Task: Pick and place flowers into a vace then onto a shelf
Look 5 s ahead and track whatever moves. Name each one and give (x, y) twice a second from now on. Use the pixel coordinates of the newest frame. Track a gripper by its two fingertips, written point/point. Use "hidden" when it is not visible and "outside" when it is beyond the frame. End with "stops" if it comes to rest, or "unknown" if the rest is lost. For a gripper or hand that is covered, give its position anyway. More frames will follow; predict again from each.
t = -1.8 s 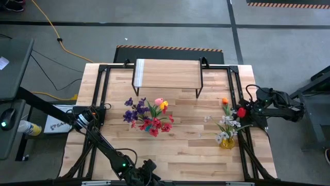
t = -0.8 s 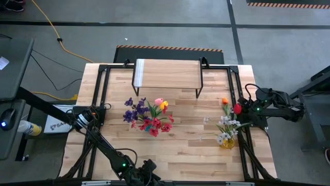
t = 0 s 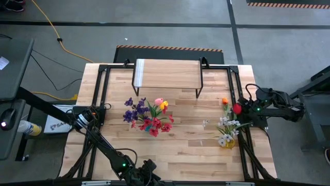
robot's right gripper: (233, 124)/(231, 122) (233, 124)/(230, 120) (234, 126)/(230, 122) (239, 121)/(235, 116) (257, 105)/(254, 99) (246, 95)/(249, 90) (239, 92)/(243, 85) (237, 93)/(242, 86) (237, 93)/(241, 86) (237, 93)/(241, 86) (257, 67)/(264, 60)

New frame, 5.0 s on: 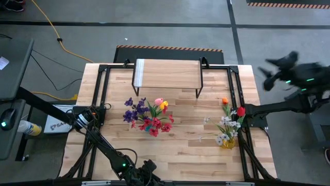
robot's right gripper: (257, 67)/(264, 60) (297, 42)/(301, 35) (282, 28)/(285, 22) (269, 24)/(269, 19) (257, 31)/(255, 26) (256, 51)/(252, 47) (251, 90)/(247, 83) (245, 114)/(242, 108) (240, 118)/(240, 112) (237, 116)/(238, 112) (234, 113)/(236, 109)

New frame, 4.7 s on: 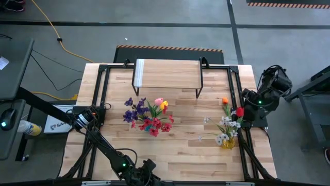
robot's left gripper: (160, 180)/(165, 185) (160, 180)/(165, 185) (160, 181)/outside (161, 180)/(166, 185) (167, 176)/(172, 180) (168, 177)/(173, 181) (173, 179)/(177, 183) (177, 182)/outside (195, 166)/(198, 175) (203, 115)/(206, 125) (206, 81)/(210, 85)
robot's right gripper: (236, 115)/(237, 112) (232, 110)/(234, 105) (232, 104)/(235, 99) (234, 93)/(239, 89) (235, 91)/(241, 87) (240, 84)/(246, 81) (254, 71)/(260, 68) (269, 62)/(274, 60) stops

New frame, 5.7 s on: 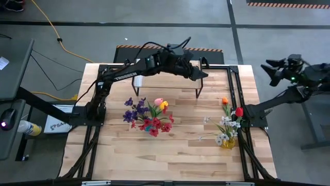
robot's left gripper: (203, 72)/(207, 74) (201, 67)/(205, 69) (201, 68)/(205, 70) (201, 68)/(205, 70) (201, 68)/(205, 69) (200, 66)/(205, 68) (201, 67)/(205, 69) (201, 68)/(205, 69) (201, 69)/(206, 71) (203, 75)/(207, 77) (204, 78)/(208, 81)
robot's right gripper: (259, 66)/(263, 61) (241, 78)/(245, 72) (262, 51)/(264, 48) (264, 29)/(264, 25) (255, 22)/(255, 19) (249, 25)/(247, 24) (255, 31)/(247, 31) (272, 48)/(263, 46) (266, 68)/(260, 64) (257, 93)/(251, 88) (249, 100)/(244, 96)

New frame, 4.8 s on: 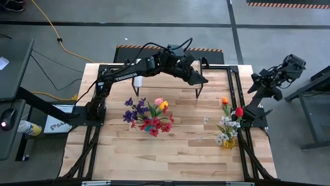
robot's left gripper: (204, 78)/(208, 81) (204, 79)/(208, 81) (204, 80)/(208, 83) (205, 84)/(208, 87) (205, 83)/(208, 86) (205, 83)/(208, 87) (206, 87)/(208, 91) (209, 84)/(208, 88) (209, 96)/(204, 102) (207, 132)/(200, 144) (192, 156)/(193, 172)
robot's right gripper: (252, 98)/(246, 94) (245, 108)/(241, 104) (242, 115)/(239, 111) (247, 118)/(244, 115) (248, 121)/(247, 119) (249, 126)/(247, 123) (249, 131)/(247, 127) (253, 133)/(251, 129) stops

